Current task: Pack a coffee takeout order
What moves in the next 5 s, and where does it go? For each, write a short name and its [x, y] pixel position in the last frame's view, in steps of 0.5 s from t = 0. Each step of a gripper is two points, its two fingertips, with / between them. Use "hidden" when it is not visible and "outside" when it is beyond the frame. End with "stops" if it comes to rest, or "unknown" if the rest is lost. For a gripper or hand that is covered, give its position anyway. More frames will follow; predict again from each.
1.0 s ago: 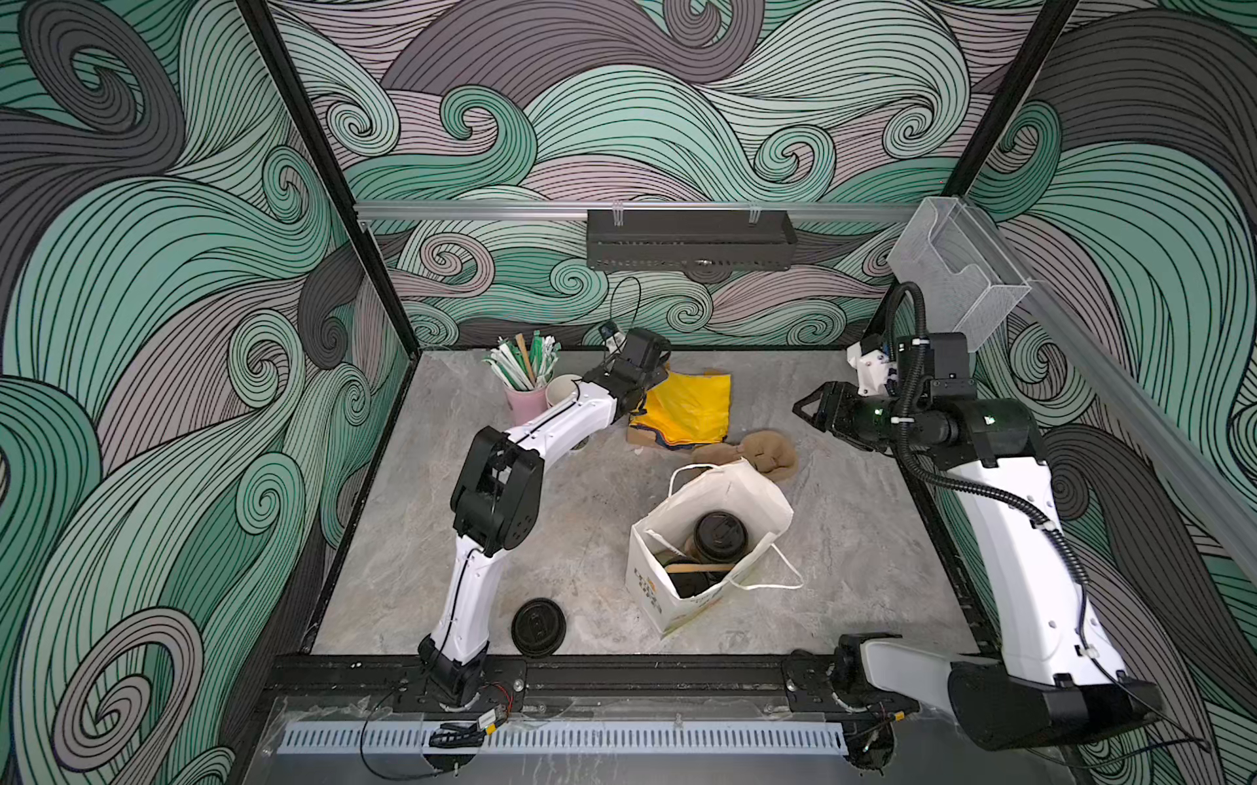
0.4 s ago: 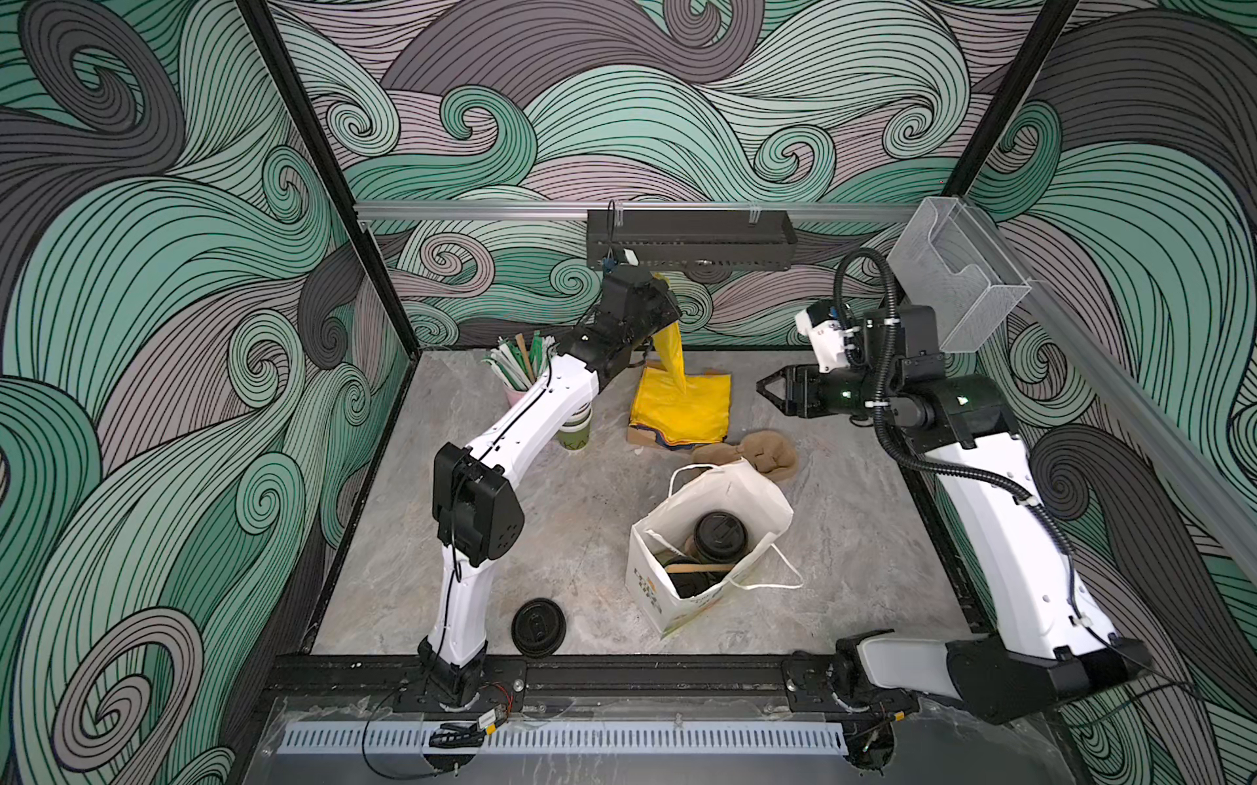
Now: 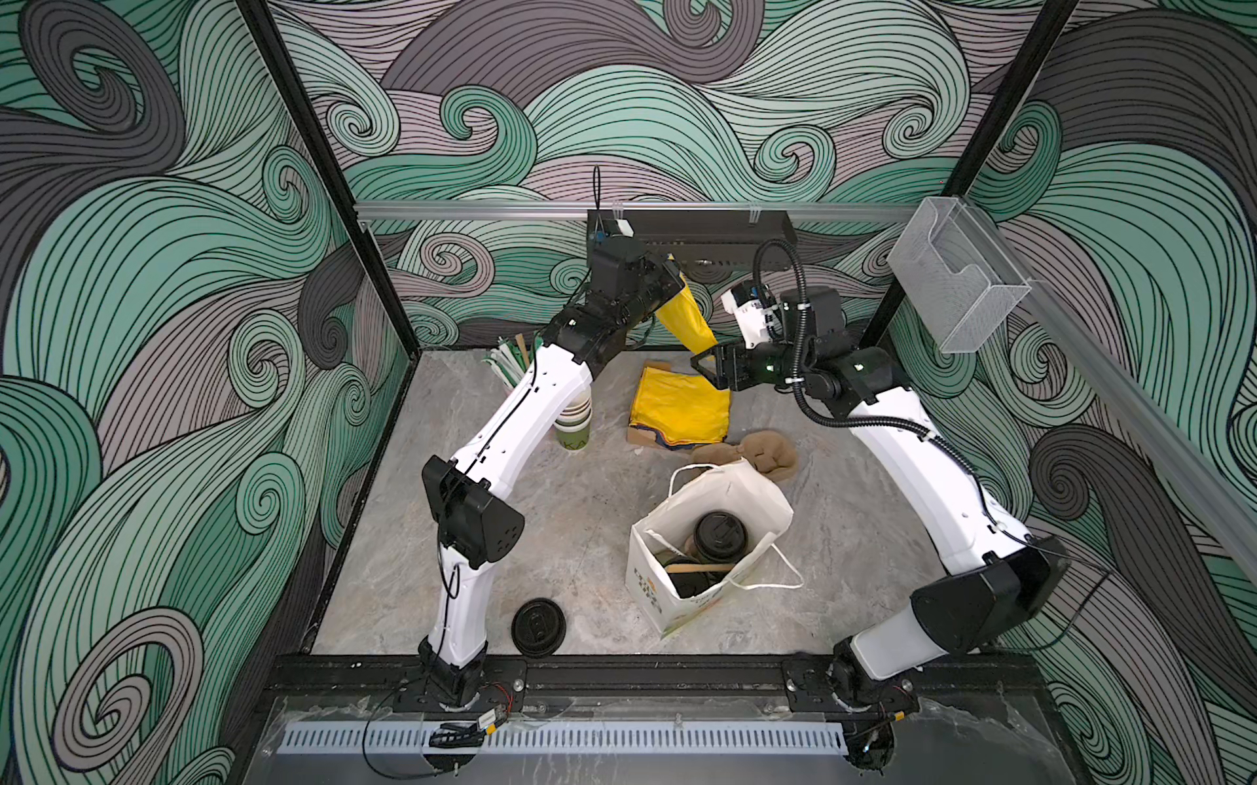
yellow napkin: [683, 318] [690, 322] [696, 334] [699, 364] [701, 397] [703, 431] [681, 465] [674, 474] [668, 469] [667, 478] [672, 491]
robot's left gripper: [678, 265]/[679, 264] [696, 287]/[697, 286] [699, 285]/[700, 285] [690, 294]/[712, 280] [601, 261]/[660, 275] [611, 375]/[642, 427] [645, 446]/[656, 484] [655, 476]/[655, 478] [653, 438]/[654, 439] [676, 453]/[677, 453] [678, 457]/[678, 457]
robot's right gripper: [693, 361]/[718, 354] [680, 332]/[704, 323] [693, 344]/[712, 335] [699, 342]/[700, 342] [725, 336]/[726, 336] [720, 391]/[720, 390] [684, 441]/[684, 440] [682, 440]/[683, 430] [762, 452]/[781, 408] [657, 514]/[667, 458] [675, 495]/[680, 471]

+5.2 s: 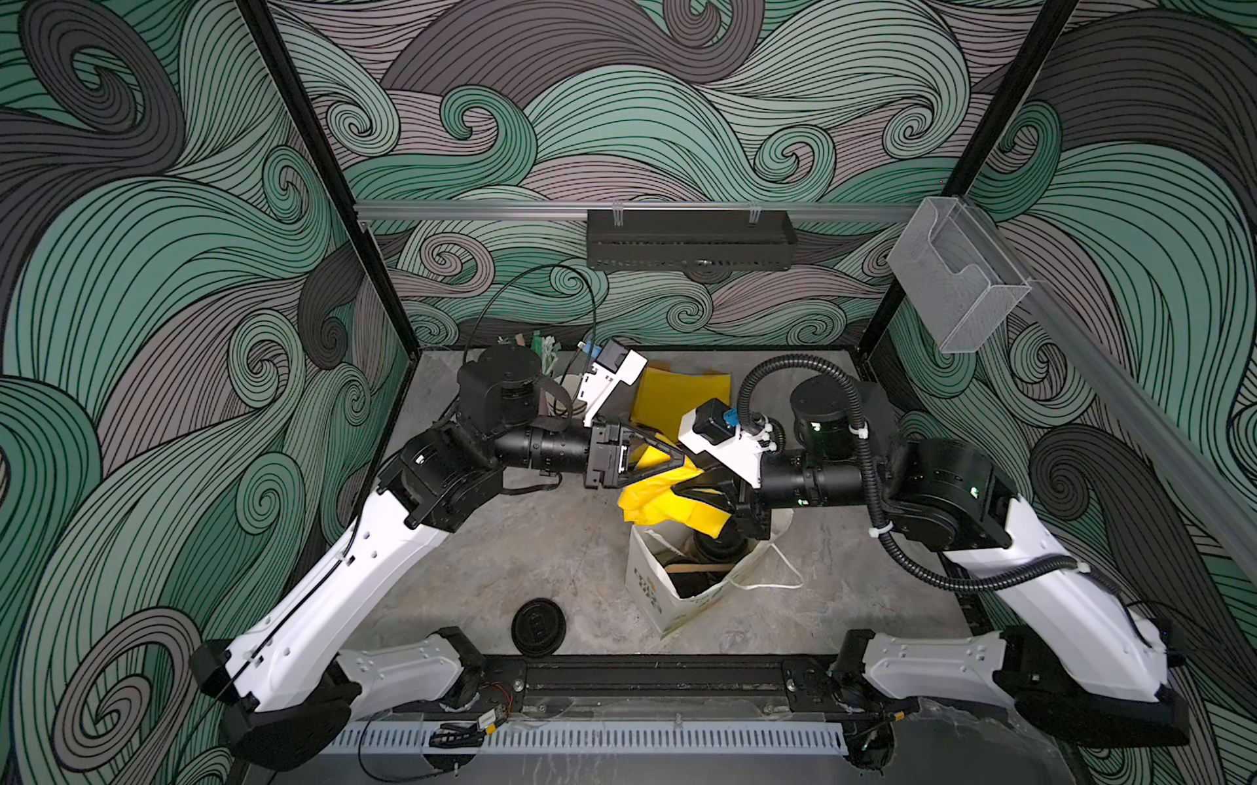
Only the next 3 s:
yellow napkin: [674, 495] [708, 529] [694, 542] [690, 555] stops
robot's left gripper: [676, 454]/[681, 459] [551, 391]/[586, 397] [497, 410]/[534, 403] [498, 424]/[533, 414] [491, 426]/[526, 414] [430, 472]/[467, 455] [427, 492]/[478, 476]
robot's right gripper: [673, 490]/[673, 488] [722, 530]/[722, 528] [698, 535]/[698, 533] [691, 568]/[691, 534] [760, 476]/[801, 434] [855, 489]/[913, 506] [793, 474]/[842, 481]

